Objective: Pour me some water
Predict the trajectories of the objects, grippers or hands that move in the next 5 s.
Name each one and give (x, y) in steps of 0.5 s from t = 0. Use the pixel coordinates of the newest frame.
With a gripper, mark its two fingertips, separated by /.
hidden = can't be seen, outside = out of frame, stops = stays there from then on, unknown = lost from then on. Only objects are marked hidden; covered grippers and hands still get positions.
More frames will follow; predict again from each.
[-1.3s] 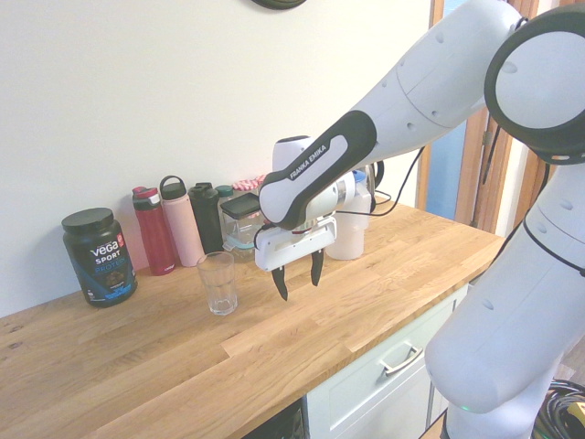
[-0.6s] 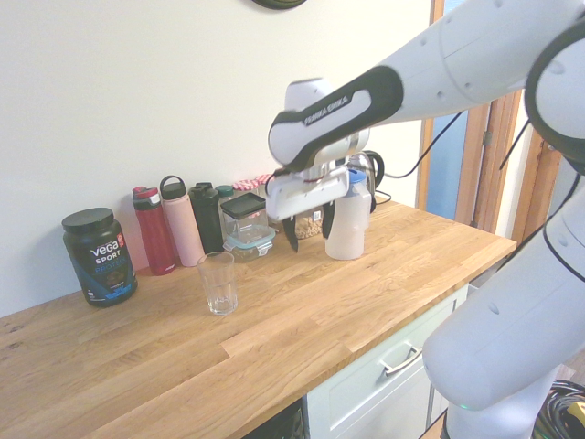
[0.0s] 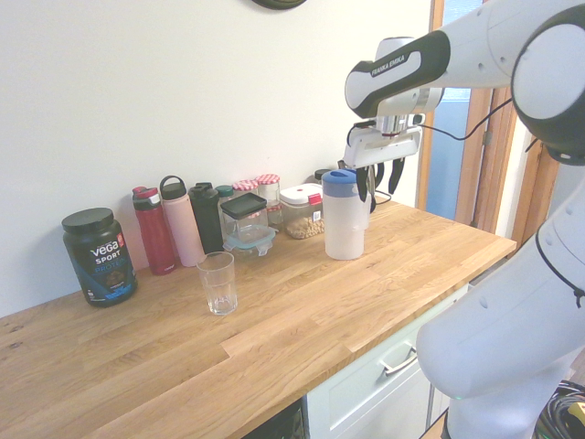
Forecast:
translucent pitcher with blue lid: (346, 214) (346, 214) (346, 214) (346, 214) (344, 214) (334, 207) (301, 198) (260, 224) (260, 229) (266, 238) (267, 235)
robot gripper: (363, 202)/(391, 195) (359, 208)/(384, 199) (355, 213)/(377, 202) (353, 216)/(372, 205) (354, 212)/(371, 203) (348, 204)/(364, 195) (322, 192)/(331, 185) (284, 212)/(289, 203) (277, 209)/(280, 200) (276, 218)/(278, 209) (277, 214)/(279, 205)

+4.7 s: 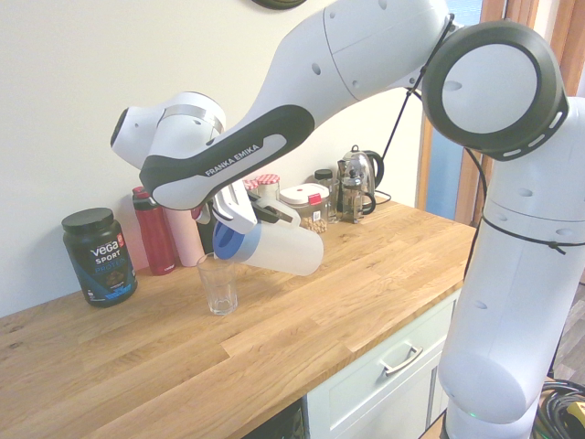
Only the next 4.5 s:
translucent pitcher with blue lid: (268, 241) (267, 232) (270, 231) (296, 221) (327, 221) (336, 215) (339, 213) (338, 215) (342, 219) (345, 220)
robot gripper: (276, 221)/(278, 211) (277, 211)/(280, 203) (279, 210)/(292, 209) (312, 204)/(320, 198) (344, 208)/(352, 200) (350, 209)/(361, 202) (351, 209)/(364, 202) (351, 212)/(367, 204) (356, 216)/(371, 207) (358, 219)/(373, 210)

